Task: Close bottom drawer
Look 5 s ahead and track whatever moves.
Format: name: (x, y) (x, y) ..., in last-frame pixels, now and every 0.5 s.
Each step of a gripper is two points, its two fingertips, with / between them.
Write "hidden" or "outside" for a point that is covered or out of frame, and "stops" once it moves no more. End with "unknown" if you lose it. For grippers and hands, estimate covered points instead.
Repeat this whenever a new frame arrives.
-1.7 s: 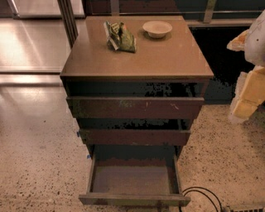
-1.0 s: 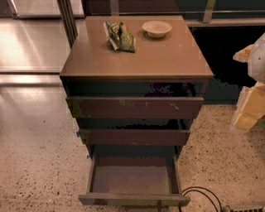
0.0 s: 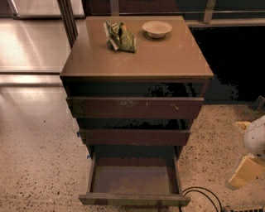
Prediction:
robot gripper with yellow fingers: (236, 123)/(229, 187) (233, 130)/(224, 192) (217, 145)/(204, 203) (198, 161)/(184, 210) (189, 171)/(180, 210) (184, 176)/(175, 210) (180, 181)/(172, 210) (176, 186)/(169, 210) (174, 191)/(167, 210) (170, 198)/(164, 210) (163, 208)/(161, 210)

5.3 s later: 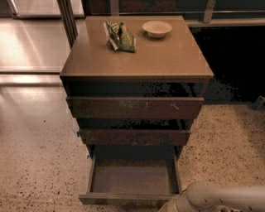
gray-brown cabinet drawer: (135, 176) (135, 176) (135, 176) (135, 176) (135, 175) (135, 173) (135, 167) (135, 161) (135, 159) (135, 157) (135, 152)
robot gripper with yellow fingers: (159, 210)/(157, 210) (156, 210)/(155, 210) (153, 210)/(153, 210) (142, 209)/(142, 210) (139, 205)/(139, 208) (137, 199)/(137, 202) (137, 195)/(137, 197) (135, 189)/(136, 191) (135, 187)/(136, 189) (135, 181)/(135, 183) (135, 174)/(135, 177)

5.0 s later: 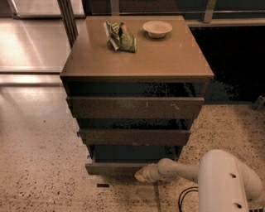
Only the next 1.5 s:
gray-brown cabinet drawer: (135, 152) (135, 152) (135, 149) (135, 146)
robot gripper with yellow fingers: (135, 174)/(135, 177) (135, 172)/(135, 175) (134, 170)/(135, 172) (134, 167)/(135, 169)

